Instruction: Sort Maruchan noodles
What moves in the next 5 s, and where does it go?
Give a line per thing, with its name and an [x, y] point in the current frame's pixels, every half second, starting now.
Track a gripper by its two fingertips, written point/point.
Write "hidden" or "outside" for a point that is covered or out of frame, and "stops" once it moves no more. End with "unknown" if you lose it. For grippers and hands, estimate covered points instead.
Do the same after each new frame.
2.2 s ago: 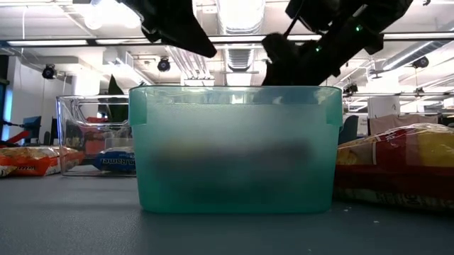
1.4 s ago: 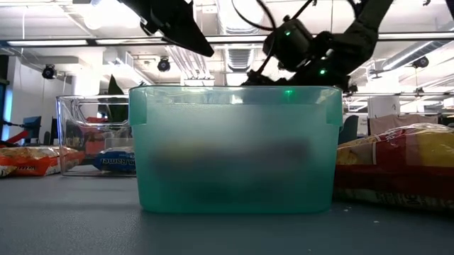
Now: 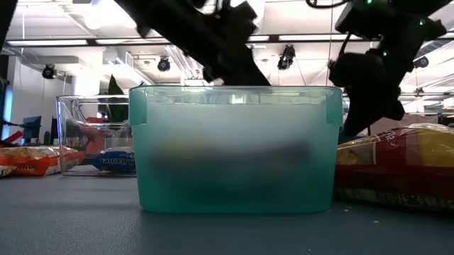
translucent teal plastic bin: [236, 149] [236, 149] [236, 149] [231, 104] [229, 149] [229, 149] [228, 123] [233, 149] stops
robot's left gripper: [269, 86]/[270, 85] [284, 103]/[286, 103] [286, 130]/[288, 130] [283, 147]/[285, 148] [288, 137]/[290, 137] [277, 145]/[279, 146] [277, 155]/[278, 156] [275, 154]/[276, 155] [275, 120]/[277, 120] [266, 55]/[268, 54] [265, 25]/[267, 24]
robot's right gripper: [347, 136]/[347, 136] [328, 155]/[328, 155] [346, 137]/[347, 137] [344, 143]/[356, 151] [339, 145]/[357, 157] [333, 150]/[352, 165] [320, 152]/[338, 169] [305, 151]/[316, 165] [304, 140]/[309, 148] [296, 126]/[300, 134] [297, 130]/[301, 138]

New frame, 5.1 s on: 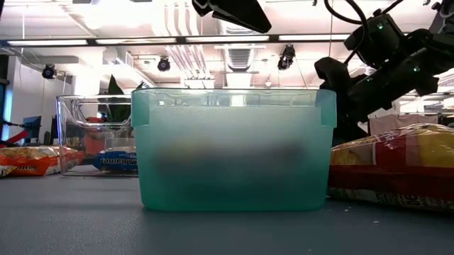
dark red Maruchan ramen packet: hidden hidden [298, 101] [264, 52] [253, 67] [236, 68] [232, 91] [235, 106] stops
robot's left gripper: [265, 25]/[267, 24] [265, 25]/[267, 24] [241, 29]/[242, 29] [204, 8]/[205, 7] outside outside outside outside outside outside [37, 50]/[37, 49]
robot's right gripper: [297, 130]/[301, 138] [299, 134]/[299, 134] [285, 85]/[285, 85] [268, 23]/[268, 23] [253, 21]/[253, 21] [233, 30]/[233, 30] [224, 49]/[224, 49] [227, 78]/[227, 78] [226, 69]/[224, 78] [243, 39]/[239, 54] [274, 8]/[268, 25]

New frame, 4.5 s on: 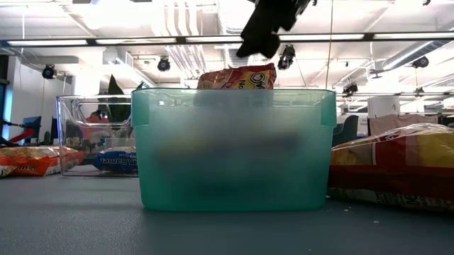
red and white ramen packet: [4, 170] [4, 170] [4, 170] [4, 170] [4, 168] [5, 159] [14, 141] [23, 123] [29, 108] stops
robot's left gripper: outside [37, 50]/[37, 49] outside outside outside outside outside [34, 30]/[34, 30] [34, 39]/[34, 39] [17, 34]/[17, 34] [24, 34]/[24, 34]
robot's right gripper: [243, 39]/[239, 54] [274, 8]/[268, 25] [290, 5]/[281, 23] [290, 5]/[281, 23] [291, 9]/[282, 26] [291, 9]/[282, 26] [291, 9]/[282, 26] [276, 12]/[268, 30] [205, 11]/[199, 27] [139, 22]/[133, 32] [92, 36]/[89, 49]

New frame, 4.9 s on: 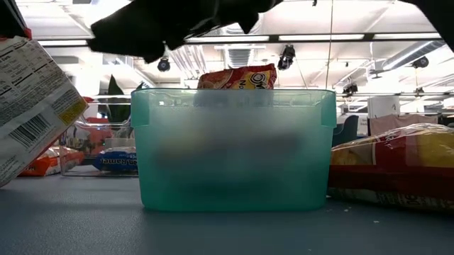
red and white ramen packet: [26, 106] [27, 106] [29, 105] [34, 104] [43, 75] [98, 24] [177, 34] [253, 86] hidden hidden hidden
robot's left gripper: [21, 35]/[21, 35] [26, 32]/[26, 32] [27, 31]/[27, 31] [31, 33]/[24, 29] outside outside outside outside outside stops
robot's right gripper: [99, 30]/[96, 43] [52, 62]/[52, 70] [33, 87]/[31, 85] [37, 85]/[36, 84] [58, 57]/[55, 61] outside outside [273, 70]/[275, 69] [286, 102]/[287, 100] [284, 102]/[286, 99] [276, 103]/[280, 101]

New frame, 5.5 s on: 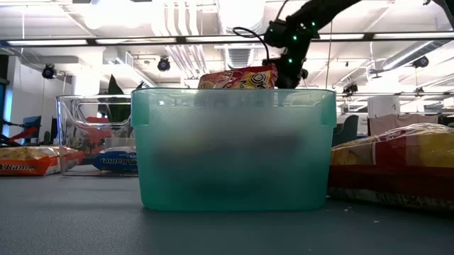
robot's left gripper: outside outside outside outside outside outside outside outside outside [64, 51]/[72, 47] [20, 88]/[13, 89]
robot's right gripper: [281, 101]/[281, 101] [280, 110]/[281, 110] [278, 107]/[278, 107] [279, 117]/[279, 117] [276, 117]/[276, 117] [268, 98]/[268, 98] [279, 122]/[279, 122] [283, 134]/[283, 134] [284, 119]/[284, 119] [294, 82]/[294, 82] [299, 69]/[299, 69]

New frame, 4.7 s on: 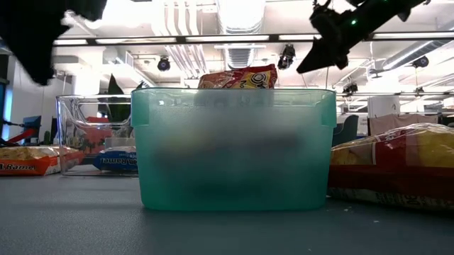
orange ramen packet: [37, 161] [37, 161] [37, 161] [37, 161] [34, 161] [32, 162] [32, 162] [23, 164] [7, 165] stops
robot's left gripper: [38, 80]/[44, 82] [13, 107]/[8, 108] [39, 143]/[30, 151] [45, 155]/[34, 167] [12, 166]/[11, 166] [0, 119]/[0, 119] [7, 128]/[7, 128] outside outside outside outside
robot's right gripper: [297, 72]/[297, 72] [299, 72]/[299, 72] [297, 78]/[298, 78] stops

